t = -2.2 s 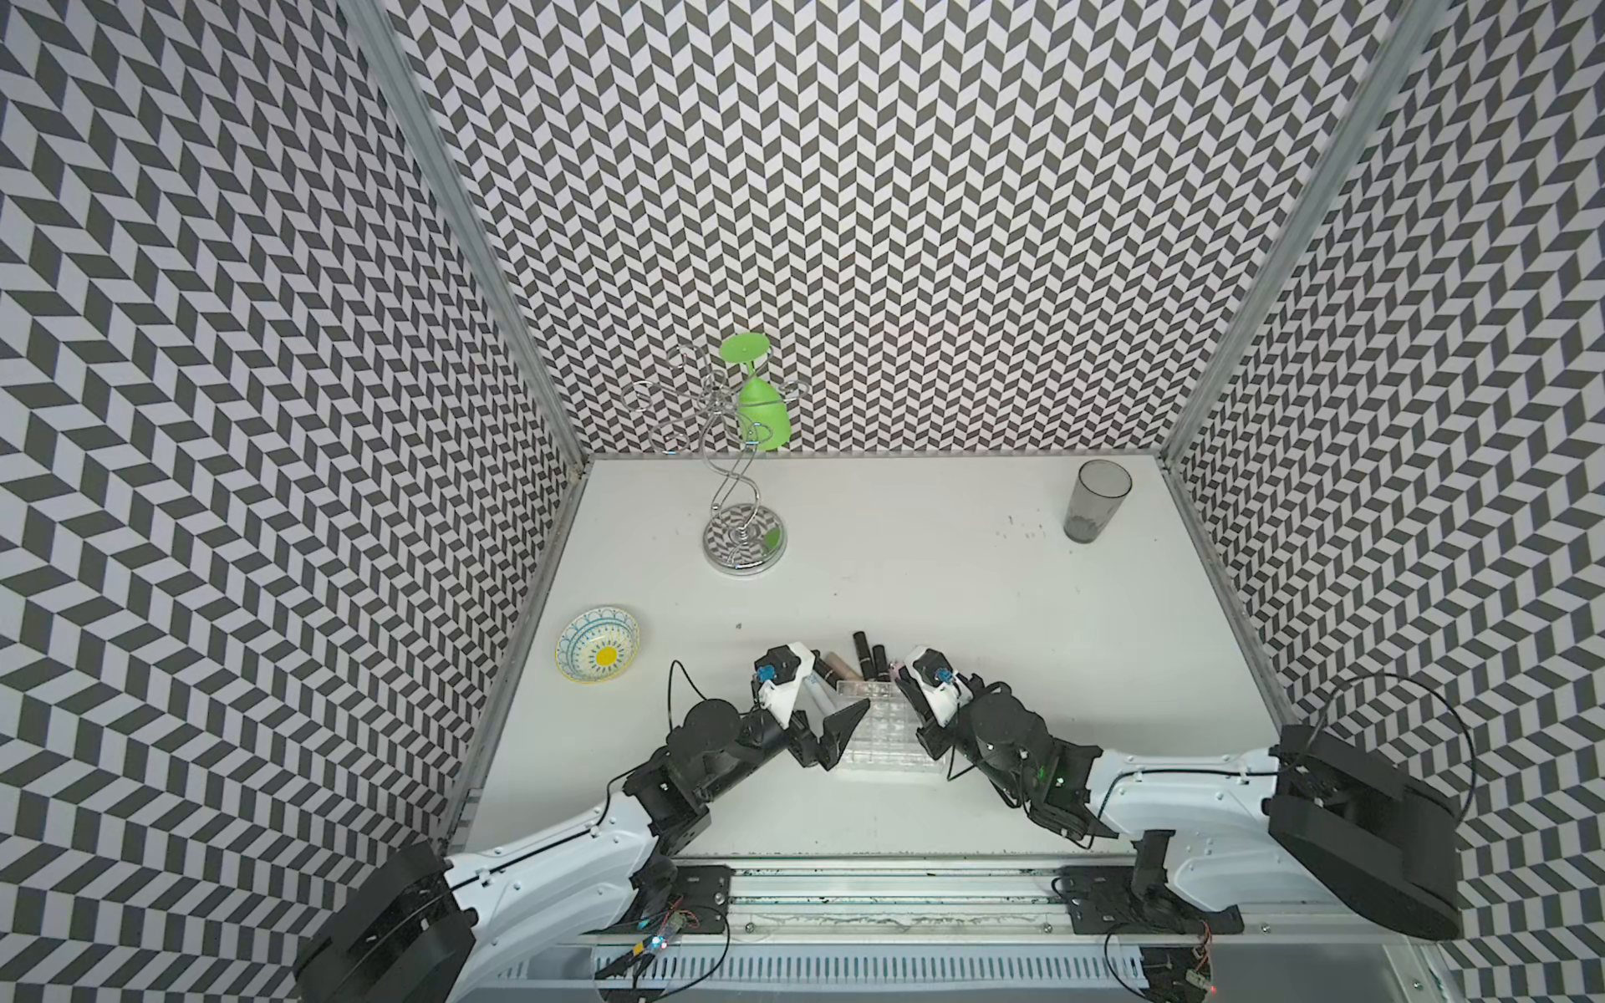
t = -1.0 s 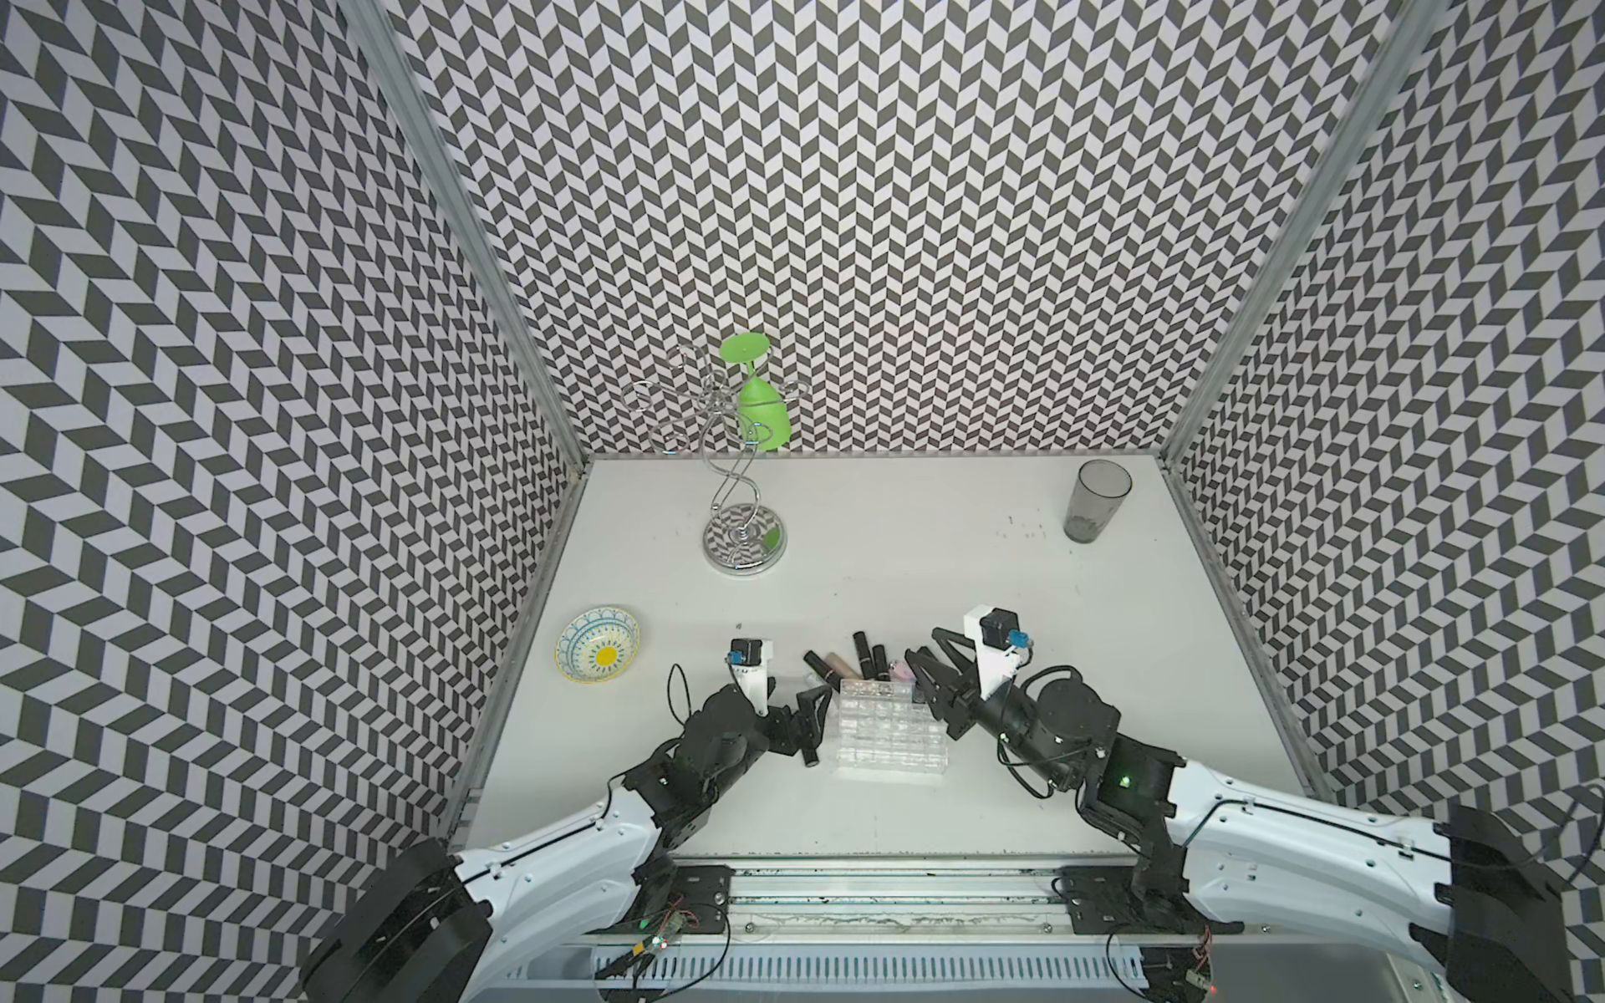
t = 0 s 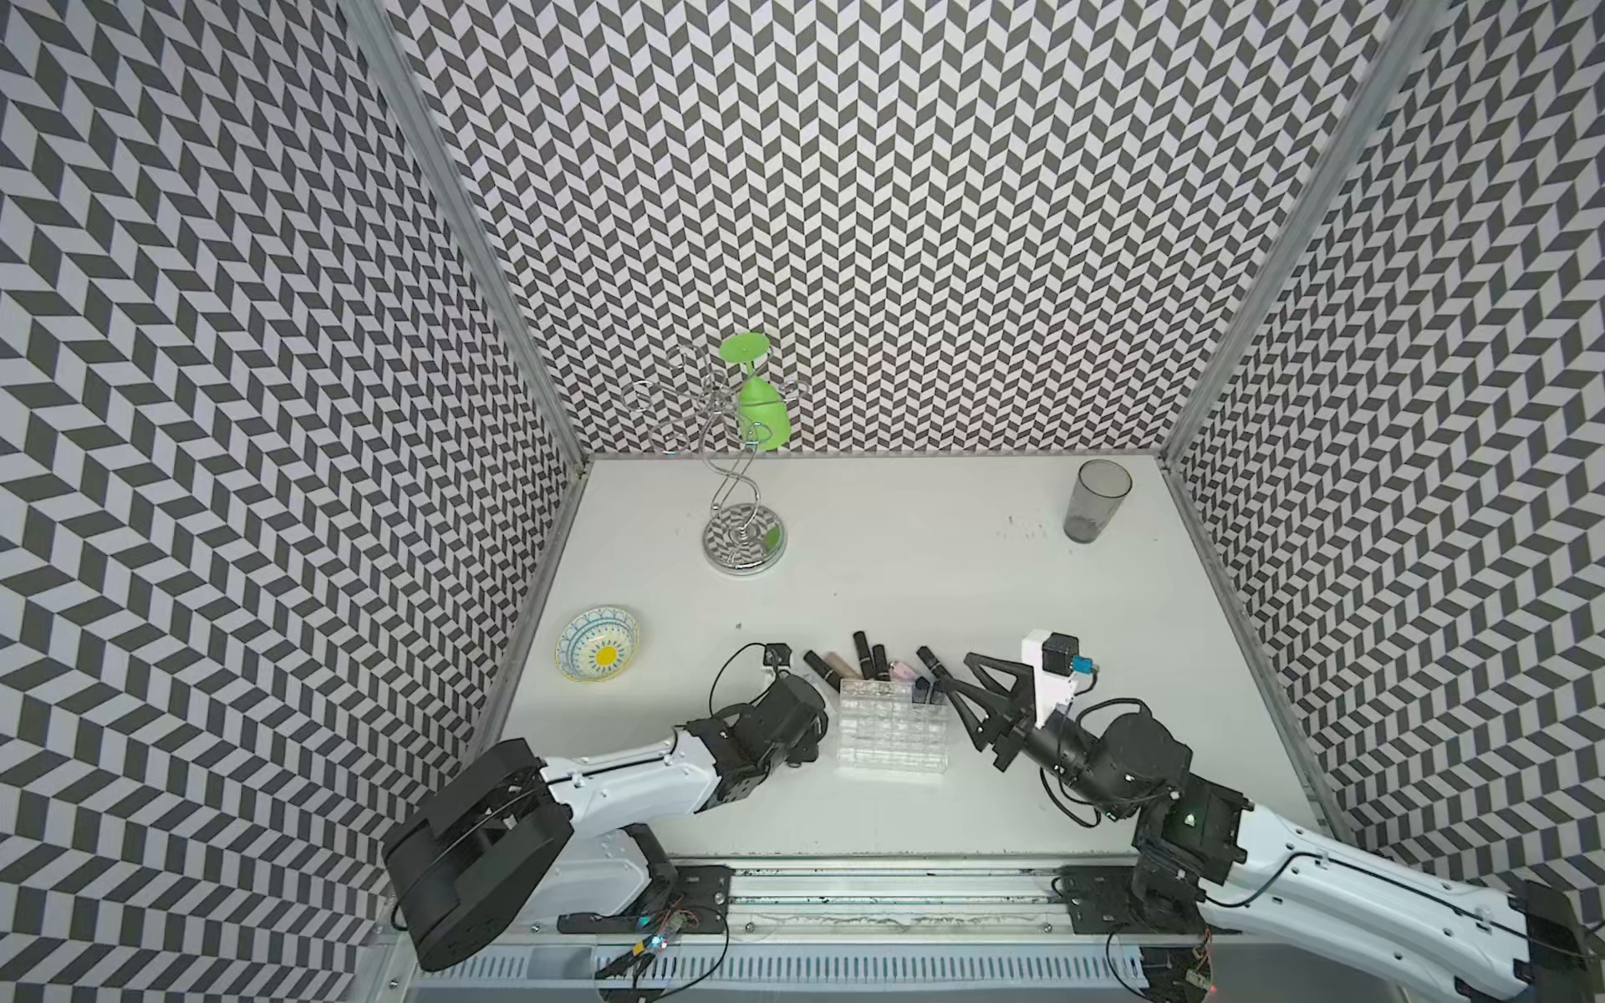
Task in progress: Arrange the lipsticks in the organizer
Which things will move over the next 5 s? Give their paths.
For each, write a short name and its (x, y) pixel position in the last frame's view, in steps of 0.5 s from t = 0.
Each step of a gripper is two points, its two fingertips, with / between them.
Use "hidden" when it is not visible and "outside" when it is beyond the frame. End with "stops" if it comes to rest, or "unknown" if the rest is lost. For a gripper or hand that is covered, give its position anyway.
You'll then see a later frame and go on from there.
short black lipstick: hidden hidden (850, 676) (865, 681) (860, 662) (867, 659) (865, 659) (862, 659) (856, 660) (851, 661) (881, 666)
robot's left gripper: (795, 718)/(807, 718) (802, 710)/(813, 711) (858, 660)/(866, 671) (852, 674)/(859, 688) (853, 654)/(858, 666) (855, 652)/(860, 665) (854, 658)/(859, 671) (849, 657)/(854, 670) (848, 653)/(854, 669) (841, 634)/(868, 688) (806, 621)/(845, 661)
robot's right gripper: (945, 680)/(966, 659) (939, 685)/(961, 664) (919, 667)/(930, 646) (898, 687)/(904, 667) (878, 713)/(881, 686) (857, 705)/(859, 680) (847, 694)/(848, 673) (843, 692)/(843, 675) (843, 690)/(843, 674) (842, 678)/(843, 671) (886, 671)/(890, 665)

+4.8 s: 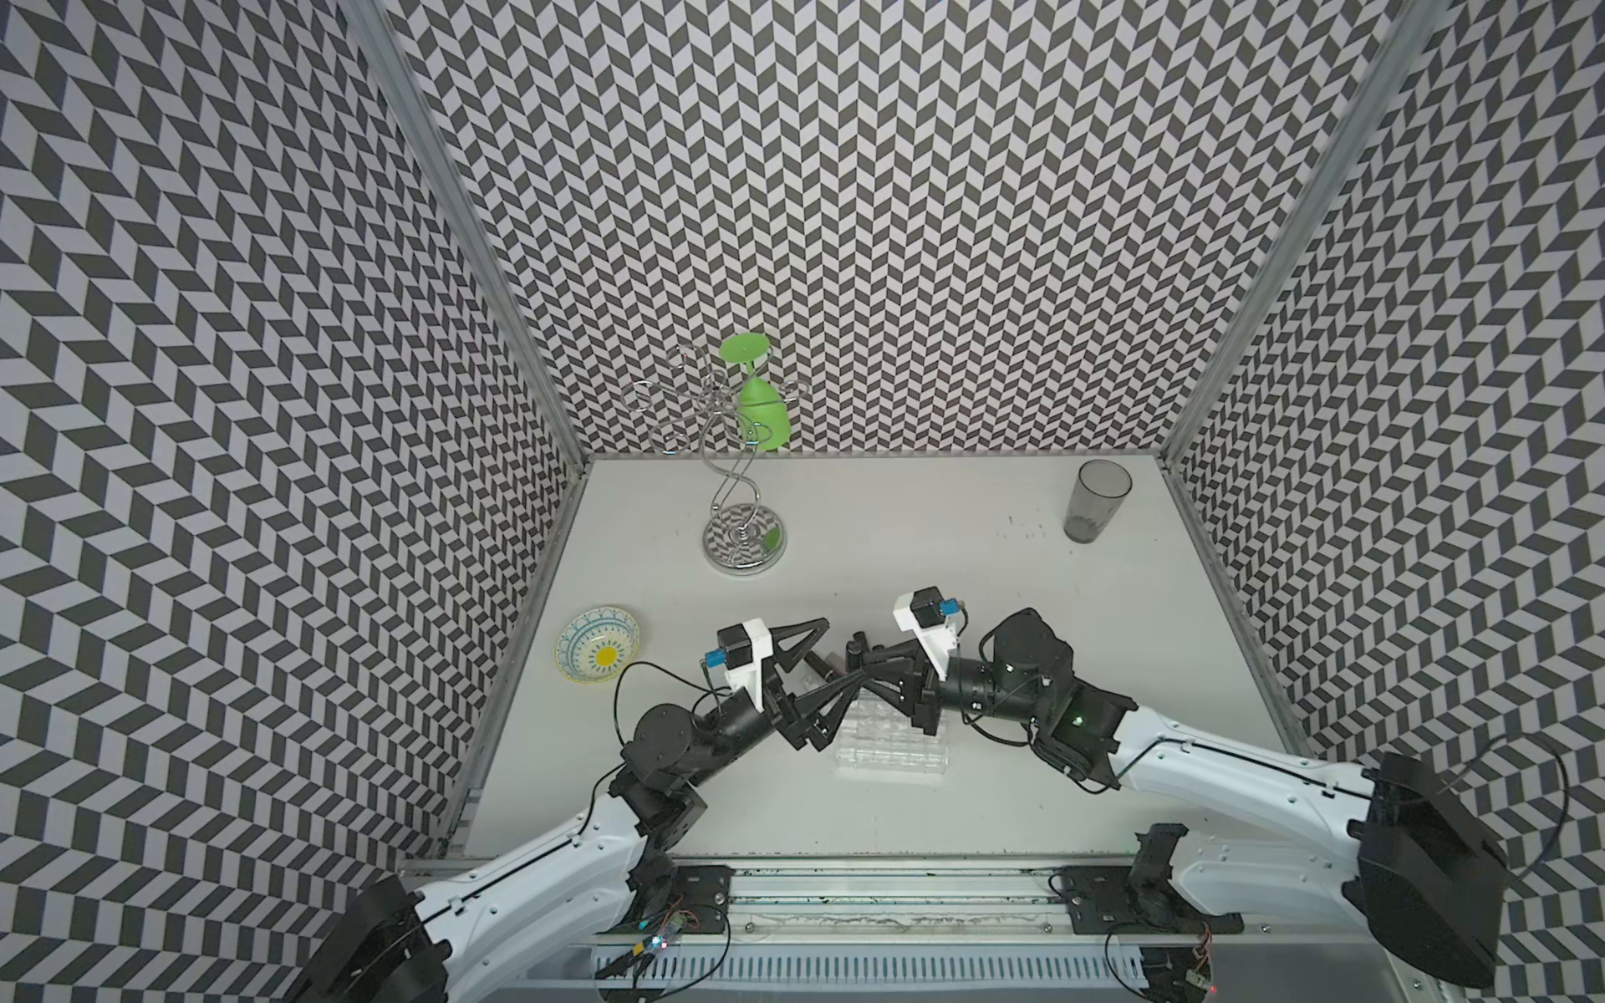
short black lipstick: (855, 659) (910, 675) (910, 680) (905, 682) (902, 681) (909, 686) (908, 687) hidden hidden hidden hidden
robot's left gripper: (825, 623)/(860, 673) (797, 627)/(840, 662) (794, 634)/(840, 664) (790, 633)/(837, 661) (787, 631)/(834, 657) (786, 629)/(833, 655) (786, 630)/(833, 656) (784, 628)/(830, 654) (777, 633)/(825, 657) (784, 636)/(822, 641) (795, 684)/(826, 686)
robot's right gripper: (853, 673)/(856, 666) (907, 684)/(912, 678) (906, 689)/(912, 683) (902, 692)/(908, 687) (898, 685)/(905, 679) (889, 690)/(912, 671) (885, 659)/(899, 649) (889, 651)/(889, 651) (884, 648)/(884, 648) (870, 635)/(883, 625) (886, 662)/(898, 651)

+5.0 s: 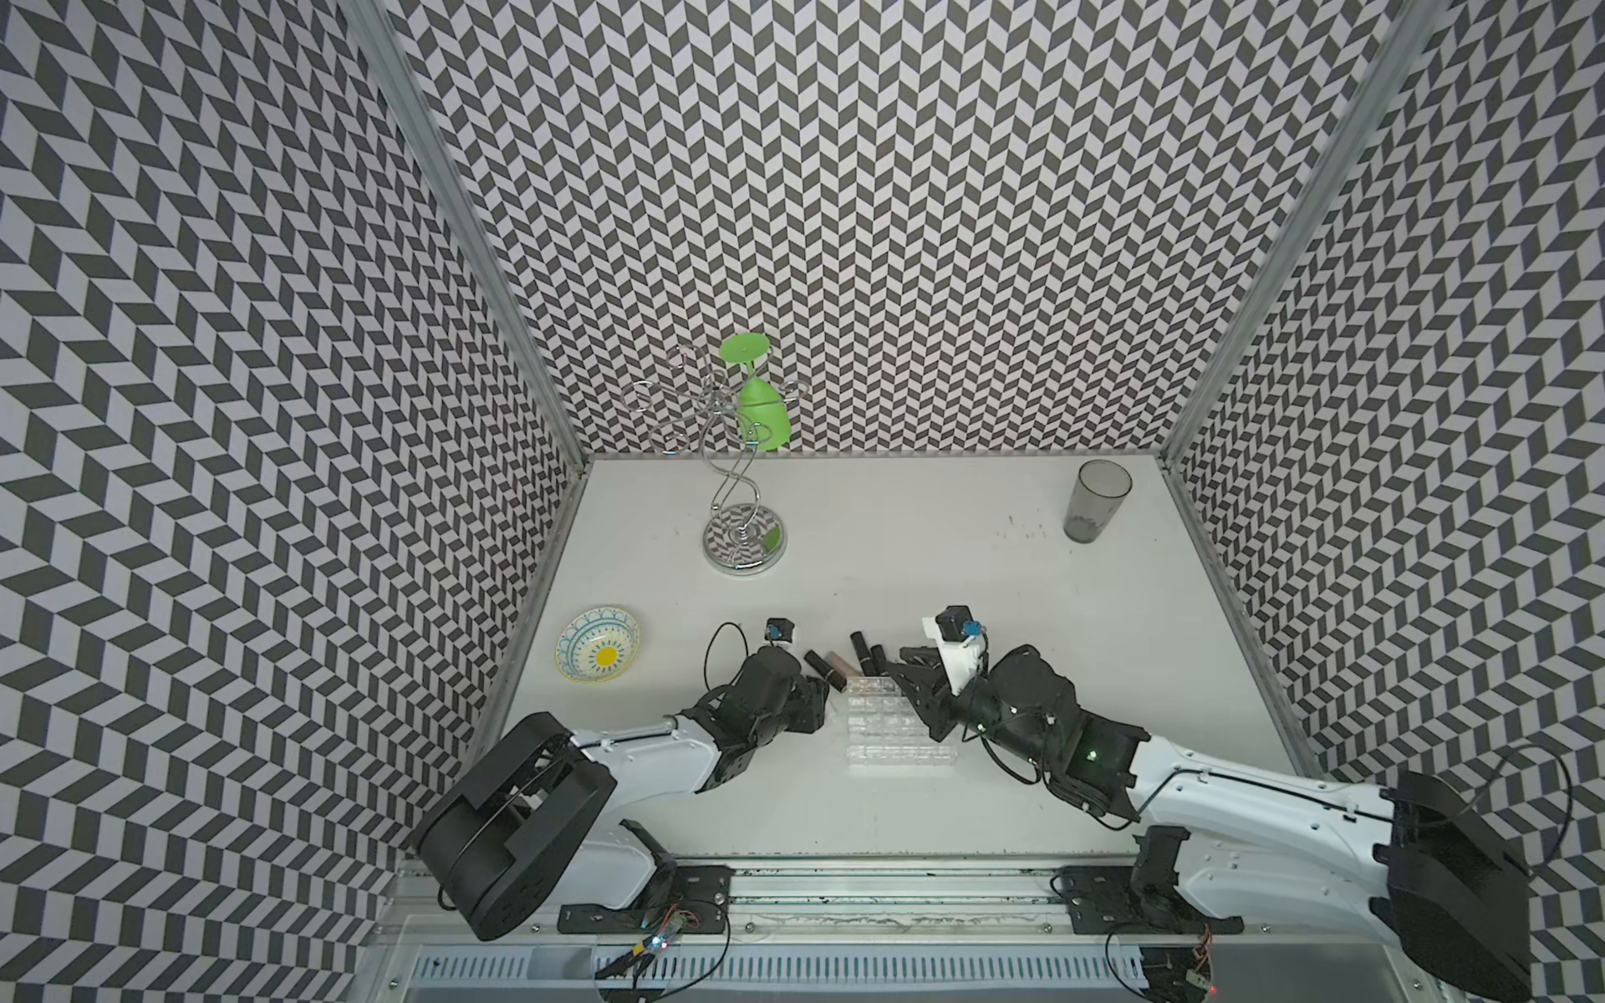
white lipstick: (825, 702) hidden hidden (820, 650) (829, 636) (825, 642) (819, 642) (818, 642) (838, 646) (868, 644) hidden
robot's left gripper: (797, 684)/(828, 687) (796, 693)/(818, 694) (806, 688)/(813, 688) (827, 627)/(833, 630) (828, 634)/(832, 640) (822, 638)/(827, 644) (816, 641)/(821, 647) (820, 643)/(825, 649) (805, 645)/(825, 670) (766, 635)/(804, 666) (784, 649)/(821, 678)
robot's right gripper: (888, 665)/(901, 654) (913, 666)/(926, 653) (916, 670)/(929, 657) (901, 693)/(913, 674) (847, 725)/(851, 698) (813, 703)/(817, 677) (824, 682)/(833, 660) (807, 680)/(813, 665) (820, 682)/(825, 675) (873, 680)/(882, 674) (963, 735)/(973, 730)

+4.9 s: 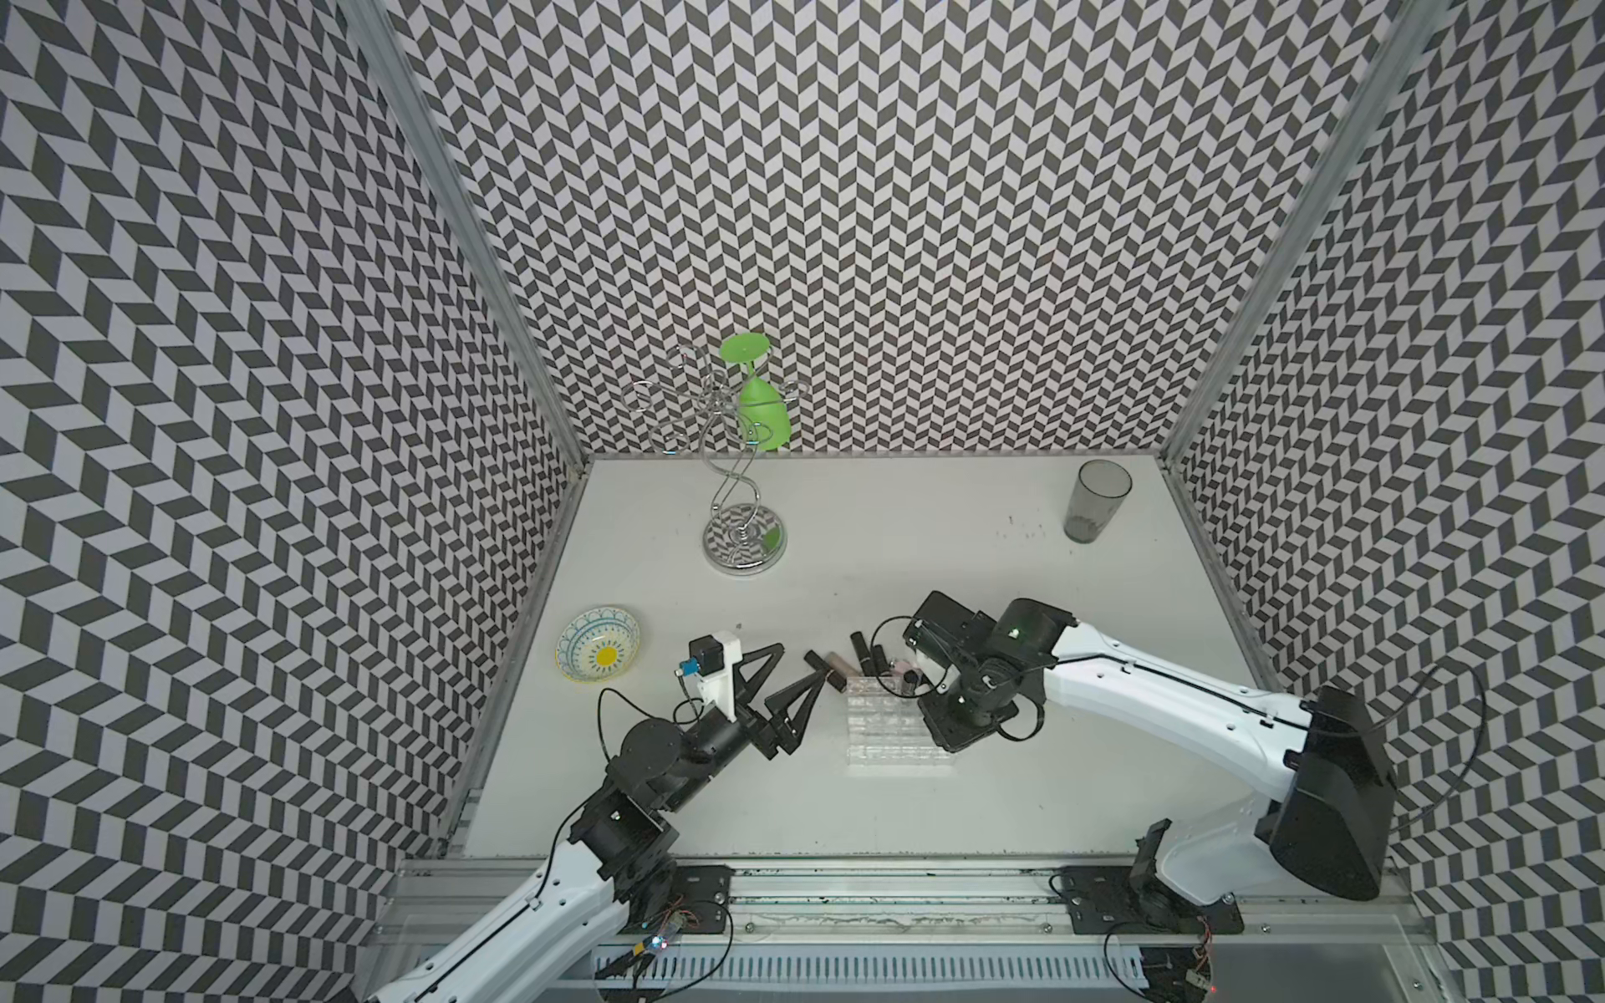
white lipstick: hidden hidden (948, 766) (931, 778) (914, 787) (903, 792) hidden (898, 742) hidden hidden hidden
robot's left gripper: (783, 648)/(821, 676) (788, 654)/(823, 682) (854, 715)/(871, 779) (903, 749)/(912, 809) (912, 750)/(917, 798) (914, 762)/(918, 791) (913, 775)/(915, 789) (905, 732)/(909, 746) (898, 713)/(904, 725) (888, 701)/(895, 712) (882, 697)/(889, 707)
robot's right gripper: (939, 735)/(949, 730) (986, 763)/(996, 758) (961, 812)/(969, 808) (940, 818)/(944, 815) (927, 817)/(932, 815) (914, 809)/(919, 807) (903, 808)/(914, 806) (896, 735)/(906, 717) (862, 713)/(883, 697) (865, 697)/(882, 686) (866, 697)/(875, 691)

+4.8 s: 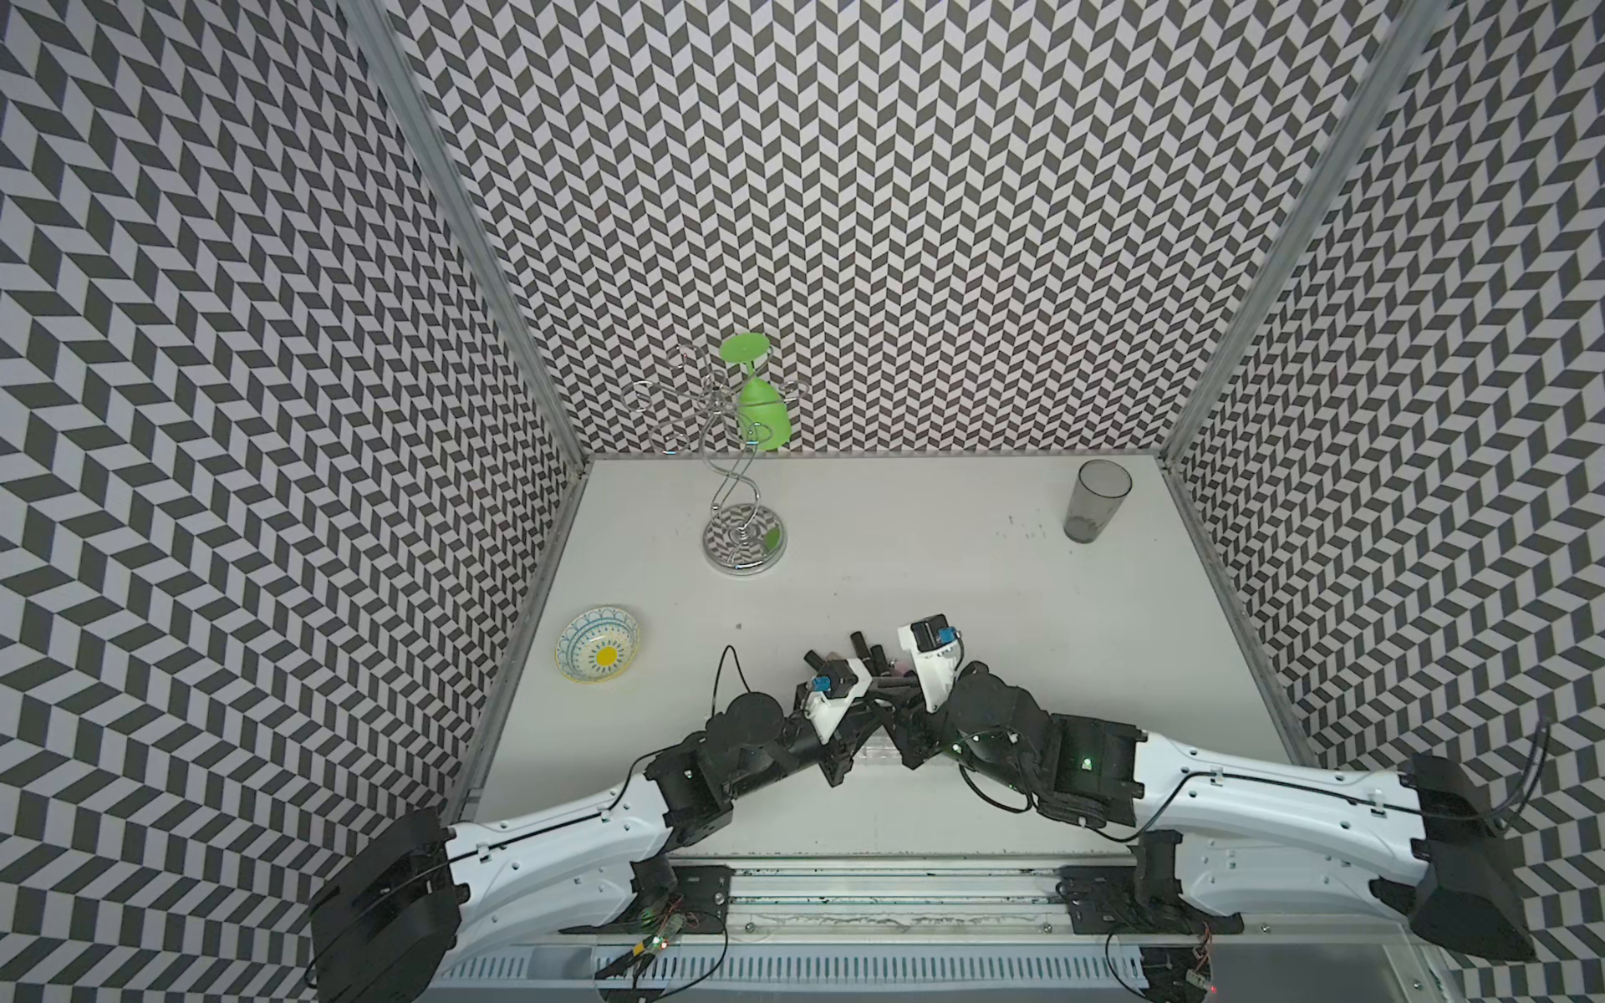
long black lipstick: (823, 670) (823, 670) (823, 670) (823, 670) (825, 669) (830, 667) (826, 674) (821, 681) (801, 713) (774, 743) (748, 770)
robot's left gripper: (883, 696)/(890, 707) (846, 666)/(892, 720) (774, 644)/(828, 660) (772, 647)/(824, 659) (778, 656)/(828, 666) (795, 649)/(834, 653) (802, 642)/(840, 646) (794, 657)/(827, 660) (788, 663)/(825, 666) (750, 654)/(790, 651) (729, 649)/(766, 641)
robot's right gripper: (866, 697)/(877, 690) (863, 685)/(872, 679) (875, 663)/(885, 658) (877, 657)/(886, 652) (875, 674)/(903, 660) (877, 679)/(906, 663) (893, 686)/(920, 669) (894, 690)/(920, 672) (896, 694)/(923, 674) (866, 740)/(886, 714) (786, 802)/(806, 760)

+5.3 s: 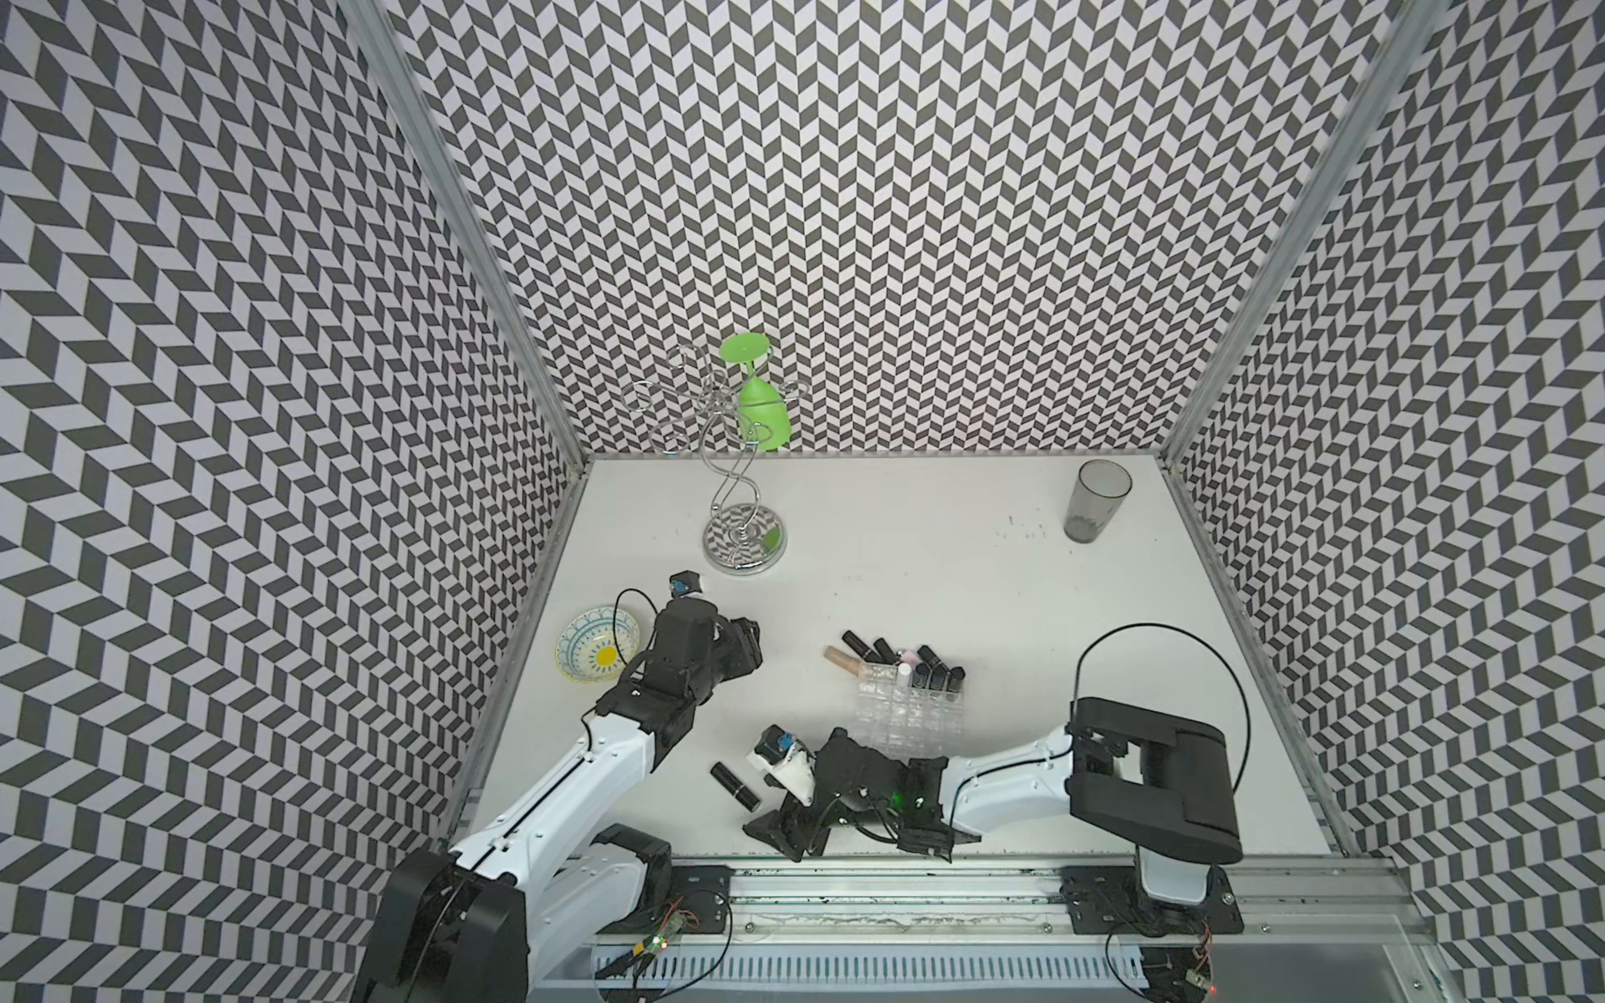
long black lipstick: (735, 785) (707, 807) (715, 785) (795, 733) (841, 668) (843, 635) (847, 641) (862, 648) (880, 652) hidden hidden
robot's left gripper: (722, 636)/(757, 625) (730, 631)/(764, 622) (737, 633)/(769, 626) (765, 593)/(791, 591) (823, 607)/(831, 636) (835, 623)/(838, 650) (836, 631)/(837, 642) (855, 614)/(863, 622) (871, 630)/(880, 637) (889, 633)/(898, 641) (905, 630)/(915, 639)
robot's right gripper: (747, 827)/(767, 781) (718, 820)/(732, 793) (726, 793)/(734, 781) (807, 741)/(814, 731) (863, 672)/(867, 664) (852, 663)/(854, 655) (846, 676)/(849, 652) (919, 649)/(936, 622) (955, 662)/(983, 642) stops

